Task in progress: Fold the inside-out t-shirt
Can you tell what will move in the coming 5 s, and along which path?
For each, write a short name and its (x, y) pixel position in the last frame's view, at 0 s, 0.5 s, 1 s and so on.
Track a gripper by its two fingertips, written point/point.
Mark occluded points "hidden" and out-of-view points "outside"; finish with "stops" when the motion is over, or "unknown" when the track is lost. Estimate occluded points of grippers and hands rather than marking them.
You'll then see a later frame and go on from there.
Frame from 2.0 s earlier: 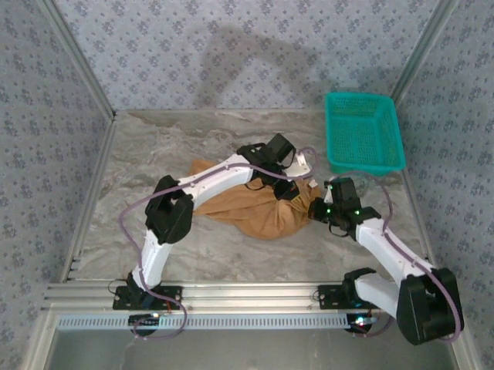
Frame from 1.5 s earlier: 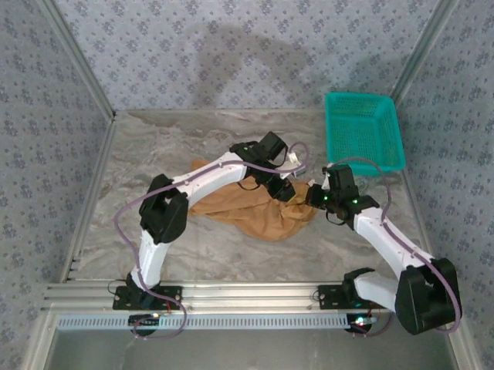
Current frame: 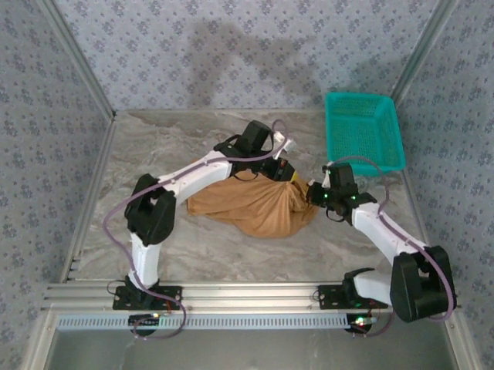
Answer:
robot's left gripper: (295, 176)/(295, 176) (293, 168)/(293, 168) (295, 168)/(295, 168) (292, 169)/(292, 169) (281, 162)/(281, 162) (288, 176)/(288, 176) (291, 183)/(291, 183) (290, 184)/(290, 184) (291, 185)/(291, 185) (289, 185)/(289, 185) (292, 176)/(292, 176)
robot's right gripper: (309, 193)/(310, 193) (311, 184)/(312, 184) (286, 180)/(294, 186) (291, 181)/(292, 182) (300, 182)/(300, 182) (306, 217)/(309, 219) (303, 208)/(303, 209) (301, 201)/(302, 201) (298, 200)/(307, 203) (299, 185)/(299, 186) (296, 205)/(300, 206)

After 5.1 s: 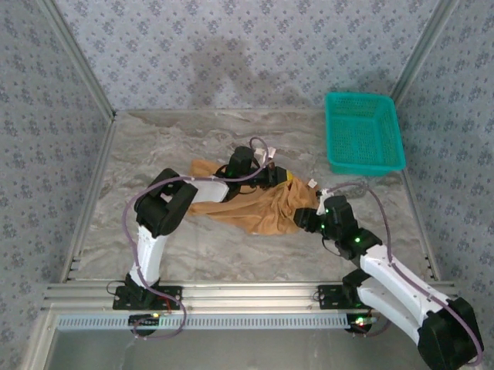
robot's left gripper: (292, 177)/(292, 177) (295, 180)/(295, 180) (295, 180)/(295, 180) (291, 178)/(291, 178) (298, 186)/(298, 186) (303, 188)/(303, 188) (305, 187)/(305, 187) (305, 187)/(305, 187) (305, 185)/(305, 185) (304, 185)/(304, 185) (308, 190)/(308, 190)
robot's right gripper: (295, 212)/(303, 213) (298, 201)/(306, 203) (292, 200)/(297, 202) (300, 185)/(301, 186) (321, 211)/(321, 212) (317, 207)/(319, 208) (307, 208)/(313, 209) (311, 211)/(313, 212) (309, 192)/(310, 192) (325, 195)/(326, 195) (330, 213)/(336, 217)

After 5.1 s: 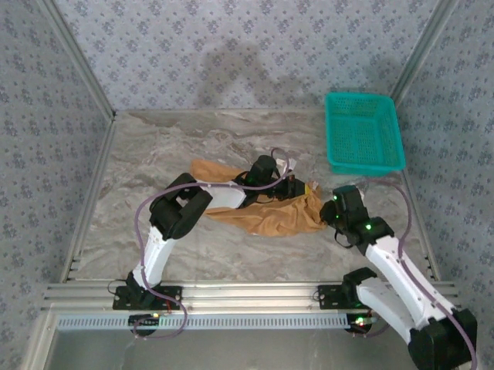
orange t-shirt: (259, 203) (259, 203) (259, 203) (259, 203) (259, 203) (260, 202) (262, 201) (263, 201) (261, 197) (253, 176) (244, 164)
robot's left gripper: (308, 191)/(308, 191) (308, 191)/(308, 191) (308, 192)/(308, 192) (308, 192)/(308, 192) (308, 192)/(308, 192) (309, 190)/(309, 190) (256, 180)/(263, 178) (190, 210)/(203, 208) (191, 210)/(191, 210) (137, 129)/(137, 129) (138, 113)/(138, 113)
robot's right gripper: (326, 210)/(332, 214) (310, 211)/(317, 214) (312, 211)/(319, 213) (314, 218)/(320, 220) (319, 219)/(320, 219) (318, 189)/(319, 190) (343, 181)/(343, 182) (344, 181)/(345, 181) (341, 179)/(341, 179) (371, 131)/(372, 132) (372, 112)/(373, 112)

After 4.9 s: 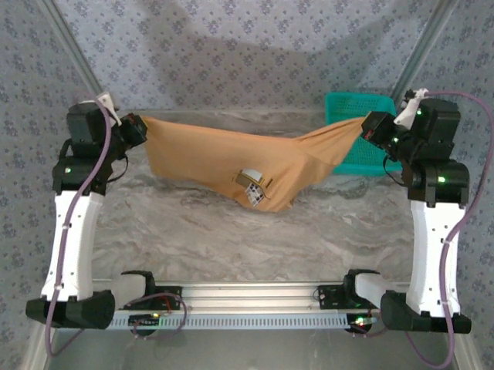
orange t-shirt: (245, 160) (240, 180) (234, 201) (231, 209) (235, 196) (239, 184) (239, 181) stops
robot's left gripper: (140, 122)/(140, 122) (92, 80)/(92, 80) (156, 109)/(156, 109) (157, 145)/(165, 141) (187, 204)/(195, 200) (188, 177)/(195, 174) (187, 184)/(194, 182) (237, 216)/(243, 216) (266, 211)/(275, 214) (276, 215)/(287, 221) (280, 211)/(280, 211)
robot's right gripper: (367, 119)/(368, 119) (420, 91)/(421, 91) (344, 97)/(344, 97) (302, 120)/(313, 125) (276, 214)/(284, 215) (281, 163)/(287, 165) (294, 194)/(296, 194) (296, 214)/(301, 216) (298, 202)/(299, 203) (299, 201)/(300, 202) (302, 201)/(303, 202)

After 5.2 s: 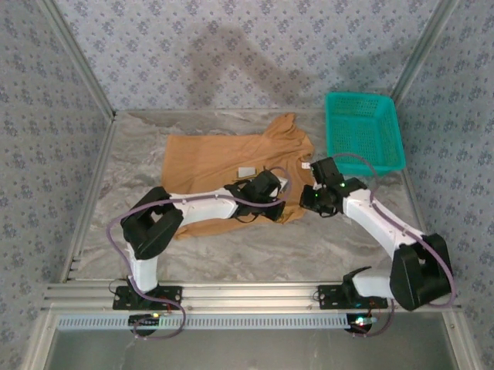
robot's left gripper: (280, 209)/(280, 209) (281, 206)/(281, 206) (279, 209)/(279, 209) (278, 207)/(278, 207) (274, 203)/(274, 203) (278, 209)/(278, 209) (278, 209)/(278, 209) (271, 202)/(271, 202) (278, 209)/(278, 209) (281, 208)/(281, 208) (282, 206)/(282, 206)
robot's right gripper: (303, 203)/(307, 204) (291, 217)/(293, 218) (284, 214)/(290, 217) (284, 212)/(285, 212) (294, 213)/(295, 214) (300, 231)/(304, 233) (291, 221)/(292, 221) (301, 244)/(302, 244) (298, 235)/(303, 237) (296, 224)/(297, 224) (299, 211)/(305, 212)

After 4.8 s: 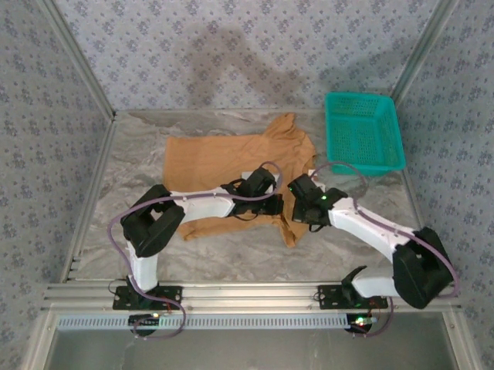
robot's left gripper: (282, 207)/(282, 207) (281, 204)/(281, 204) (280, 206)/(280, 206) (297, 214)/(297, 214) (296, 214)/(296, 214) (295, 213)/(295, 213) (295, 213)/(295, 213) (294, 213)/(294, 213) (291, 204)/(291, 204) (285, 204)/(285, 204) (282, 204)/(282, 204)
robot's right gripper: (305, 215)/(306, 215) (288, 221)/(298, 222) (302, 221)/(303, 221) (321, 235)/(325, 236) (311, 233)/(313, 233) (309, 228)/(314, 230) (306, 223)/(312, 225) (306, 225)/(307, 225) (305, 209)/(306, 209) (305, 223)/(306, 224) (300, 221)/(311, 227)

